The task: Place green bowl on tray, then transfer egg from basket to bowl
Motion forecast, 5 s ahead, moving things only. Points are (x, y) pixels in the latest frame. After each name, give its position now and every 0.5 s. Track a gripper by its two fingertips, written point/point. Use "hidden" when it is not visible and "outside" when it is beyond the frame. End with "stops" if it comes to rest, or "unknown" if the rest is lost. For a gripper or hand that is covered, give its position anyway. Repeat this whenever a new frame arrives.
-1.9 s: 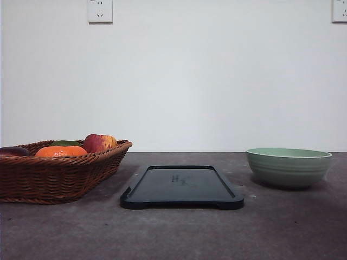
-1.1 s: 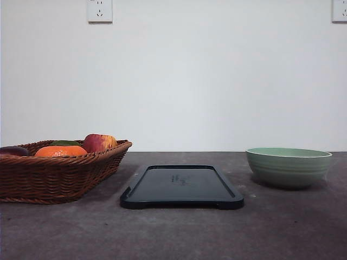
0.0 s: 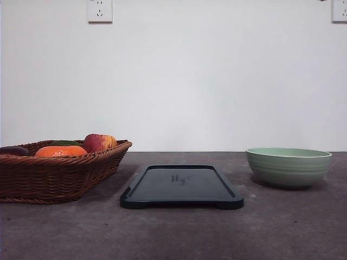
green bowl: (289, 167) (289, 167) (289, 167) (289, 167) (289, 167) (289, 167) (287, 149) (236, 109) (195, 125) (173, 149) (175, 160)
robot's left gripper: outside outside/(8, 14) stops
robot's right gripper: outside (309, 10)/(323, 15) (326, 40)/(343, 43) (319, 85)/(336, 87) (321, 139)/(338, 141) (321, 162)/(328, 163) (321, 157)/(321, 157) (264, 104)/(264, 104) (201, 113)/(201, 113) (196, 147)/(196, 147) (199, 155)/(199, 155)

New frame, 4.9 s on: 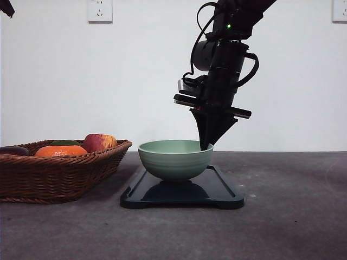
robot's left gripper: outside/(7, 14) outside/(7, 14) outside/(7, 14) outside/(7, 14) (1, 24)/(20, 13) (52, 66)/(71, 58) (61, 133)/(85, 131) (58, 172)/(82, 171) (59, 174)/(83, 174) (66, 174)/(74, 174) (64, 152)/(72, 152)
robot's right gripper: (199, 154)/(199, 154) (193, 152)/(205, 154) (196, 84)/(207, 87) (246, 64)/(259, 68) (327, 36)/(343, 41) (330, 31)/(346, 36) stops

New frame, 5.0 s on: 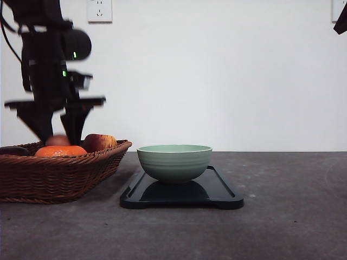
brown egg: (57, 145) (110, 102) (154, 75) (170, 123) (174, 147) (173, 159) (172, 161) hidden hidden hidden hidden
robot's left gripper: (64, 152)/(72, 152) (103, 65)/(110, 63) (170, 84)/(176, 81) (182, 135)/(189, 134) (181, 161)/(188, 160) (180, 168)/(187, 167) (178, 174)/(190, 174) (175, 163)/(194, 163) (173, 119)/(192, 116) (175, 45)/(194, 37) (95, 26)/(116, 17)
robot's right gripper: (330, 31)/(346, 36) (330, 31)/(346, 36) (330, 31)/(346, 36) (330, 31)/(346, 36) (330, 31)/(346, 36) (330, 31)/(346, 36) (330, 31)/(346, 36) (332, 34)/outside (333, 35)/outside (336, 38)/outside (336, 38)/outside

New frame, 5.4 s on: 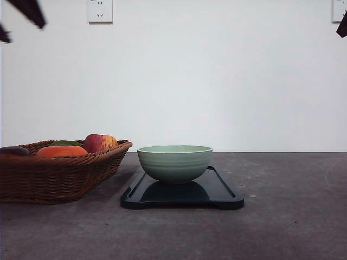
robot's left gripper: (9, 39)/(34, 29) outside outside outside outside stops
robot's right gripper: (332, 35)/outside (343, 36)/(344, 36) (341, 33)/(341, 33) (341, 33)/(341, 33) (340, 33)/(341, 33) (340, 33)/(341, 33) outside outside outside stops

